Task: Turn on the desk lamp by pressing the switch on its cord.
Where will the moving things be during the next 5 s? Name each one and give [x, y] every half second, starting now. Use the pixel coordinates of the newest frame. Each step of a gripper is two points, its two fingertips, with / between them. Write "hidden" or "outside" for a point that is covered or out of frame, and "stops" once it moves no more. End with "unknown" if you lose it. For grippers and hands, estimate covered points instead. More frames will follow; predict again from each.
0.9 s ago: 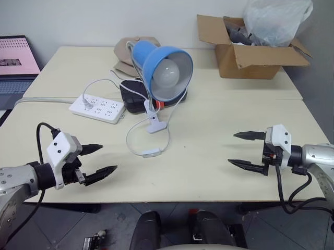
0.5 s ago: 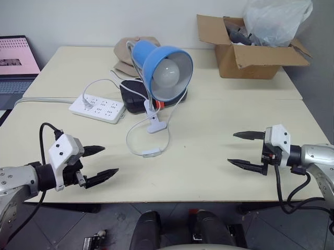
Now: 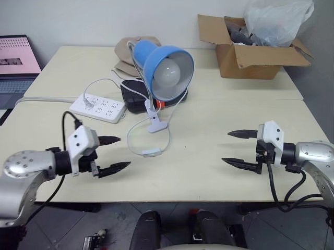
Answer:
white inline cord switch: [152, 153] [152, 153] [152, 153] [154, 153] [172, 144] [177, 141] [178, 142] [178, 143] [179, 143] [180, 140] [185, 141]
left gripper: [121, 139]/[131, 162] [135, 143]/[141, 163] [149, 148]/[150, 164] [152, 151]/[153, 159] [169, 142]/[171, 149] [173, 139]/[175, 146] [174, 140]/[176, 147] [175, 141]/[177, 148] [175, 141]/[177, 148] [177, 138]/[179, 145] [182, 136]/[183, 145]
right gripper: [228, 134]/[221, 159] [227, 137]/[220, 162] [225, 141]/[218, 166] [227, 138]/[219, 163] [202, 129]/[196, 156] [185, 129]/[180, 154] [180, 134]/[178, 152] [179, 140]/[178, 149] [178, 139]/[178, 149] [197, 124]/[193, 147] [214, 130]/[206, 155]

